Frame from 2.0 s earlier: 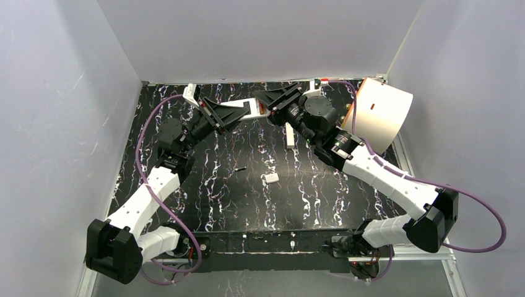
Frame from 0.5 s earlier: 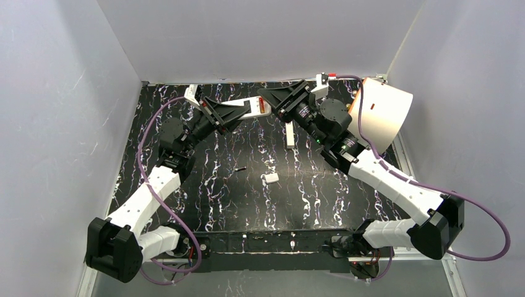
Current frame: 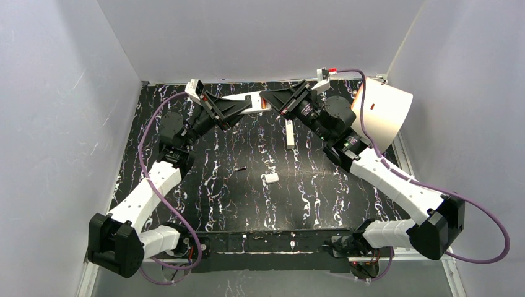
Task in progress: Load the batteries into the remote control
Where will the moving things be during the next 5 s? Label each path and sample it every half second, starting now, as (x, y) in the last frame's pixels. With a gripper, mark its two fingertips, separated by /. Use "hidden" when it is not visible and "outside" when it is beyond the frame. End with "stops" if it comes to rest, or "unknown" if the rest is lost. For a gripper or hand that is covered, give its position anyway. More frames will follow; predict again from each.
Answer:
white remote control: (245, 103) (247, 102) (235, 117) (196, 132) (181, 147) (182, 153) (183, 152) (180, 152) (184, 151) (200, 150) (215, 149)
black and orange battery: (264, 100) (265, 98) (252, 114) (213, 126) (199, 140) (200, 146) (201, 146) (198, 145) (201, 146) (217, 147) (233, 148)
robot's left gripper: (250, 105)/(249, 103) (250, 105)/(249, 103) (237, 119)/(238, 118) (196, 133)/(198, 132) (185, 150)/(187, 149) (187, 152)/(189, 152) (192, 152)/(194, 152) (186, 151)/(189, 150) (186, 151)/(188, 150) (191, 151)/(193, 150) (220, 152)/(222, 151)
robot's right gripper: (261, 93)/(262, 94) (261, 86)/(267, 94) (278, 96)/(287, 108) (255, 121)/(267, 131) (231, 160)/(242, 165) (236, 163)/(246, 168) (234, 163)/(244, 168) (244, 169)/(251, 170) (245, 171)/(249, 171) (249, 169)/(252, 169) (265, 152)/(268, 152)

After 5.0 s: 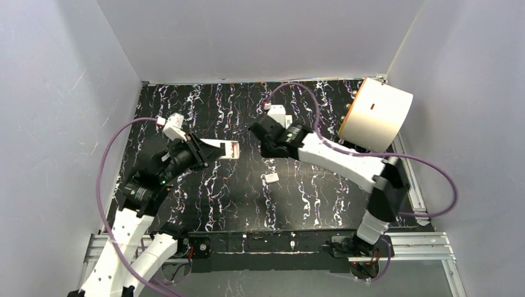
white remote control: (217, 148) (238, 140) (242, 139) (243, 138) (244, 138) (244, 137) (244, 133) (244, 125) stops
black and orange battery: (234, 148) (253, 140) (257, 138) (258, 137) (258, 136) (259, 136) (260, 135) hidden hidden hidden hidden
robot's left gripper: (222, 151)/(224, 150) (241, 141)/(242, 139) (244, 141)/(245, 139) (245, 140)/(246, 139) (245, 141)/(246, 139) (246, 140)/(246, 138) (247, 134)/(247, 132) (246, 127)/(246, 124) stops
robot's right gripper: (267, 151)/(269, 151) (273, 141)/(275, 141) (261, 147)/(263, 147) (259, 145)/(261, 145) (258, 145)/(262, 146) (254, 143)/(265, 145) (257, 127)/(274, 136) (256, 120)/(267, 133) (257, 112)/(263, 123) (256, 116)/(261, 123) (257, 119)/(261, 124)

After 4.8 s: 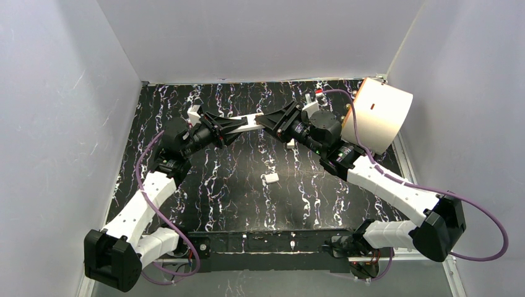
white remote control: (244, 123) (244, 124) (244, 122) (248, 124) (249, 127) (250, 124) (251, 122) (252, 123) (252, 123) (250, 126) (239, 142)
black and orange battery: hidden hidden hidden (265, 127) (266, 132) (266, 129) (267, 128) (267, 129) (267, 129) (266, 131) (253, 149)
black and orange battery: hidden (258, 119) (259, 117) (265, 123) (267, 127) (267, 124) (268, 123) (268, 124) (268, 124) (267, 127) (254, 146)
robot's left gripper: (246, 125)/(246, 123) (246, 127)/(246, 125) (246, 125)/(246, 122) (249, 128)/(249, 126) (251, 132)/(251, 130) (253, 127)/(253, 125) (253, 128)/(253, 126) (253, 127)/(253, 126) (252, 127)/(252, 125) (252, 128)/(252, 126) (239, 147)/(241, 145)
robot's right gripper: (257, 117)/(261, 123) (258, 121)/(261, 125) (256, 117)/(263, 129) (267, 121)/(271, 128) (264, 130)/(266, 131) (263, 125)/(268, 127) (264, 124)/(269, 127) (268, 124)/(271, 125) (267, 129)/(269, 129) (268, 125)/(275, 127) (283, 135)/(298, 139)

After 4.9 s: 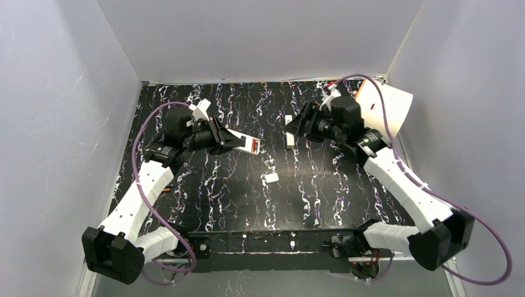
white remote control: (241, 141) (226, 151) (215, 157) (216, 157) (217, 157) (217, 158) (221, 156) (236, 160) (248, 161) (257, 162) (257, 162)
black and orange battery: (255, 148) (240, 157) (228, 163) (229, 164) (229, 164) (230, 164) (234, 163) (247, 167) (256, 170) (263, 173) hidden
black and orange battery: (256, 144) (240, 153) (229, 160) (229, 160) (230, 161) (231, 161) (235, 160) (248, 164) (258, 168) (266, 171) hidden
robot's left gripper: (242, 144)/(244, 143) (229, 154)/(231, 152) (219, 159)/(221, 158) (219, 160)/(221, 159) (220, 160)/(222, 159) (220, 160)/(222, 159) (223, 159)/(224, 158) (237, 163)/(239, 162) (253, 161)/(254, 160) (258, 164)/(259, 163) (258, 165)/(259, 164)
robot's right gripper: (283, 127)/(297, 132) (267, 178)/(288, 174) (265, 184)/(285, 177) (265, 183)/(283, 177) (265, 182)/(282, 178) (267, 180)/(281, 176) (268, 179)/(279, 176) (271, 172)/(282, 168) (270, 176)/(279, 169) stops

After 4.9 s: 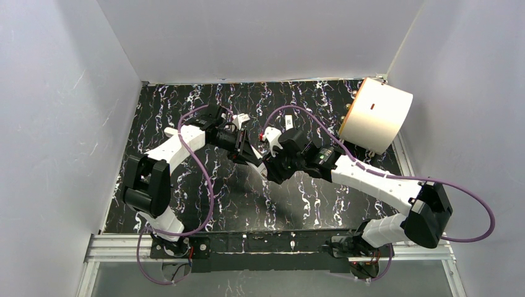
white remote control: (257, 162) (257, 162) (257, 163) (257, 163) (257, 163) (257, 164) (258, 164) (259, 164) (260, 163) (262, 163) (267, 153)
white battery cover: (266, 174) (265, 174) (265, 175) (265, 175) (265, 175) hidden hidden (268, 175) (268, 175) (270, 174) (275, 163)
robot's left gripper: (258, 165)/(259, 164) (258, 165)/(259, 163) (258, 166)/(260, 165) (259, 167)/(260, 166) (260, 165)/(262, 164) (261, 167)/(262, 167) (261, 169)/(262, 168) (261, 168)/(262, 168) (263, 168)/(264, 167) (262, 167)/(263, 166) (267, 157)/(268, 156)
robot's right gripper: (268, 177)/(276, 168) (267, 178)/(275, 169) (266, 180)/(274, 171) (266, 180)/(274, 171) (267, 179)/(275, 170) (265, 182)/(273, 173) (265, 183)/(273, 174) (264, 183)/(274, 173) (260, 182)/(274, 170) (256, 171)/(274, 159) (274, 148)/(291, 151)

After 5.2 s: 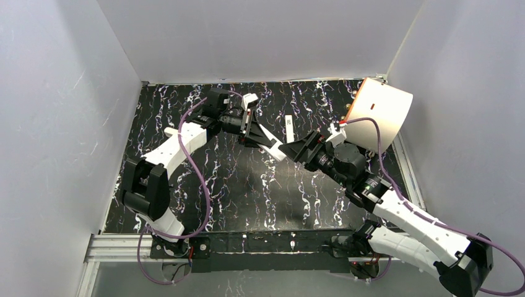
white remote control: (271, 144) (273, 135) (275, 130) (270, 123) (264, 115) (261, 118) (259, 127) (258, 136) (257, 138) (261, 138) (266, 146)
white battery cover: (280, 153) (282, 145) (284, 141) (280, 133) (275, 124) (272, 128) (269, 138) (267, 148) (265, 150) hidden hidden
robot's left gripper: (271, 147)/(271, 145) (273, 139)/(273, 137) (273, 134)/(274, 132) (270, 129)/(271, 127) (264, 118)/(264, 117) (269, 128)/(269, 127) (263, 139)/(263, 138) (260, 144)/(260, 143) (259, 145)/(259, 145) (236, 143)/(250, 141) (201, 158)/(222, 150)
robot's right gripper: (280, 146)/(292, 153) (281, 140)/(285, 146) (284, 137)/(285, 140) (278, 132)/(279, 135) (268, 117)/(269, 120) (274, 123)/(279, 129) (272, 143)/(275, 140) (268, 154)/(269, 153) (262, 157)/(262, 157) (264, 147)/(267, 147) (273, 161)/(277, 160)

